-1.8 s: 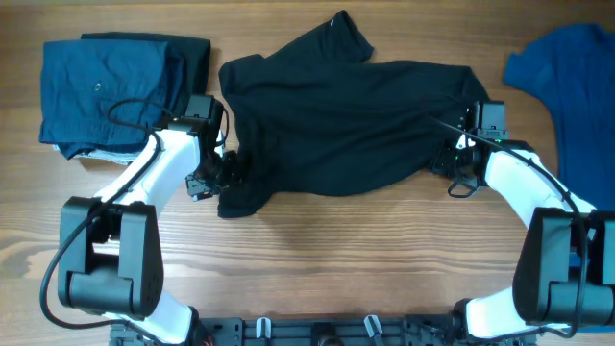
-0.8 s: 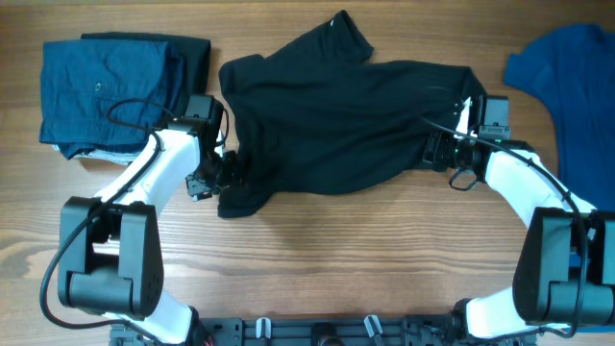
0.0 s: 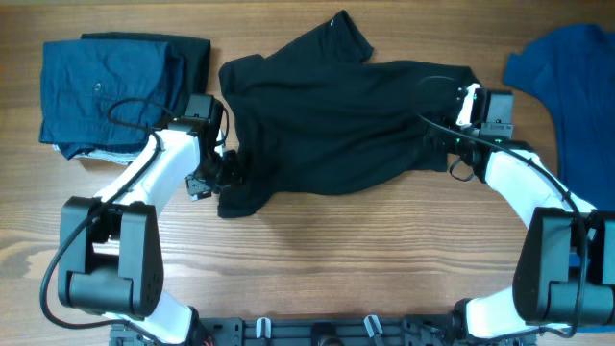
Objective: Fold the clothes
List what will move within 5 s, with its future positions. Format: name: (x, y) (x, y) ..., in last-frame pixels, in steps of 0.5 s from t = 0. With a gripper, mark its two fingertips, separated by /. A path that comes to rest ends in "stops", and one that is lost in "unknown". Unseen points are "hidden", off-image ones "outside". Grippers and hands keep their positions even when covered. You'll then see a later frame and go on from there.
robot's right gripper: (429, 126)/(466, 133) (428, 117)/(470, 125) (427, 123)/(469, 131) (437, 181)/(452, 186) (433, 174)/(446, 181) (435, 165)/(454, 173) (435, 158)/(456, 168) (436, 157)/(452, 163) (431, 165)/(453, 173) (435, 168)/(449, 172) (435, 167)/(436, 167)

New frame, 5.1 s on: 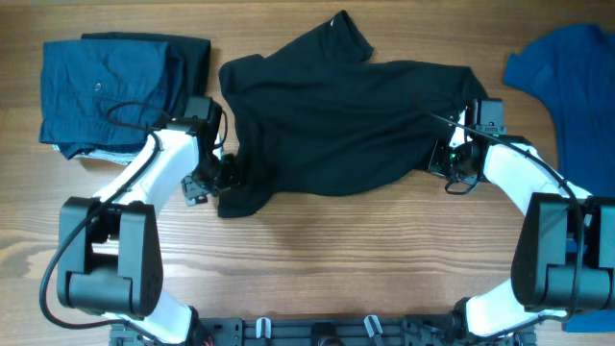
black polo shirt: (341, 121) (342, 121) (344, 120) (334, 119) (322, 117) (309, 115) (308, 140) (307, 165) (309, 182) (327, 166) (345, 151)
robot's left gripper: (207, 199)/(242, 190) (212, 213)/(236, 206) (228, 205)/(229, 205) (211, 98)/(211, 98) (172, 59)/(172, 59) (103, 35)/(103, 35) (64, 115)/(64, 115) (51, 173)/(51, 173) (163, 36)/(163, 36) (244, 26)/(245, 25) (245, 13)/(282, 4)
robot's right gripper: (435, 167)/(435, 168) (434, 168)/(434, 169) (433, 175)/(434, 175) (465, 135)/(465, 135) (525, 111)/(526, 111) (574, 97)/(575, 97) (602, 126)/(602, 126) (586, 166)/(587, 166) (527, 121)/(527, 121) (470, 81)/(478, 85) (466, 54)/(500, 63)

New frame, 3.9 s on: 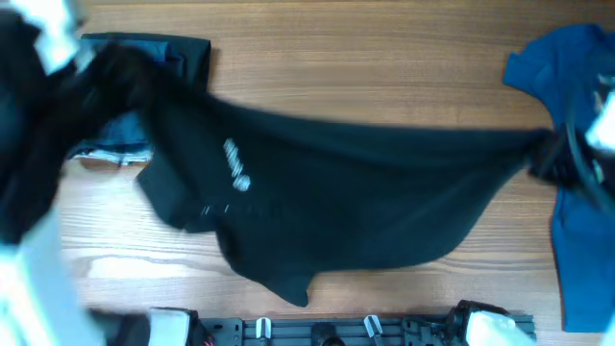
black polo shirt: (306, 185) (323, 169) (341, 154) (356, 142) (356, 142) (356, 142) (352, 143) stops
robot's left gripper: (137, 54)/(137, 53) (232, 25)/(232, 25) (249, 13)/(289, 4) (254, 87)/(254, 87) (308, 178)/(308, 178) (288, 207)/(289, 207) (267, 214)/(267, 214) (212, 215)/(212, 215) (212, 165)/(212, 165) (234, 156)/(234, 156) (254, 155)/(254, 155)
robot's right gripper: (534, 139)/(534, 139) (483, 81)/(483, 81) (461, 57)/(492, 66) (501, 73)/(503, 74) (517, 73)/(553, 89) (522, 51)/(569, 71) stops

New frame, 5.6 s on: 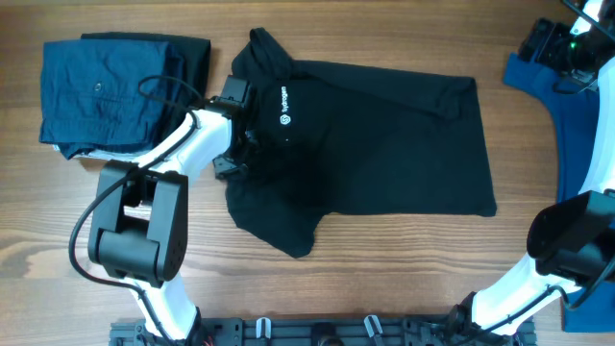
black polo shirt: (347, 144) (333, 147) (322, 149) stops
robot's left gripper: (244, 166)/(244, 166) (223, 160)/(223, 160) (229, 85)/(244, 81) (118, 90)/(167, 59) stops
robot's right gripper: (523, 47)/(571, 67) (523, 47)/(571, 67) (532, 26)/(580, 45) (474, 50)/(505, 49) (426, 93)/(441, 94) (430, 107)/(443, 113) (428, 111)/(441, 118) (427, 111)/(444, 120) (428, 114)/(444, 123) (428, 119)/(442, 128) (431, 122)/(440, 127)

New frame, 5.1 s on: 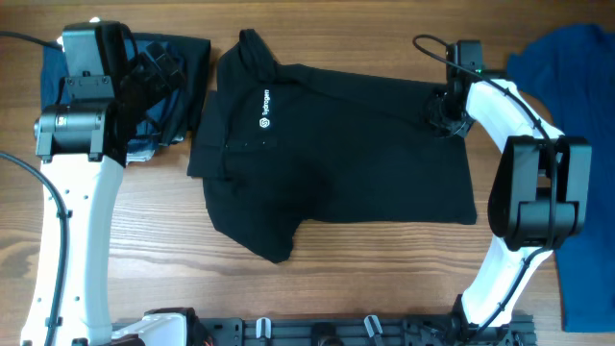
black polo shirt: (322, 149) (322, 149) (322, 149) (322, 149) (322, 149) (322, 148) (324, 145) (327, 141) stops
robot's right gripper: (431, 119)/(441, 125) (430, 114)/(444, 122) (430, 113)/(442, 120) (432, 118)/(438, 120) (436, 113)/(436, 114) (432, 88)/(433, 88) (435, 57)/(435, 57) (440, 42)/(440, 42) (448, 23)/(460, 29) (441, 35)/(481, 47) (452, 132)/(476, 138)

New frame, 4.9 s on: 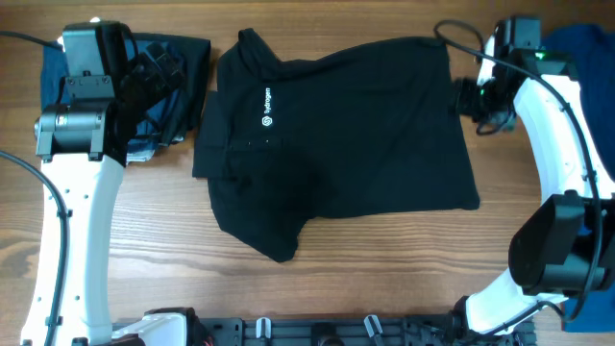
black polo shirt: (331, 138) (332, 139) (333, 139) (337, 141) (350, 146) stops
robot's left gripper: (118, 91)/(166, 60) (118, 91)/(166, 60) (118, 91)/(166, 60) (118, 91)/(166, 60) (118, 91)/(166, 60) (118, 91)/(166, 60) (117, 78)/(165, 47) (225, 37)/(252, 29) (281, 54)/(307, 51) (266, 65)/(290, 61) (272, 73)/(291, 70)
robot's right gripper: (449, 110)/(483, 117) (466, 178)/(467, 178) (459, 194)/(460, 194) (484, 207)/(484, 207) (497, 201)/(497, 202) (478, 99)/(519, 119) (479, 92)/(521, 112) stops

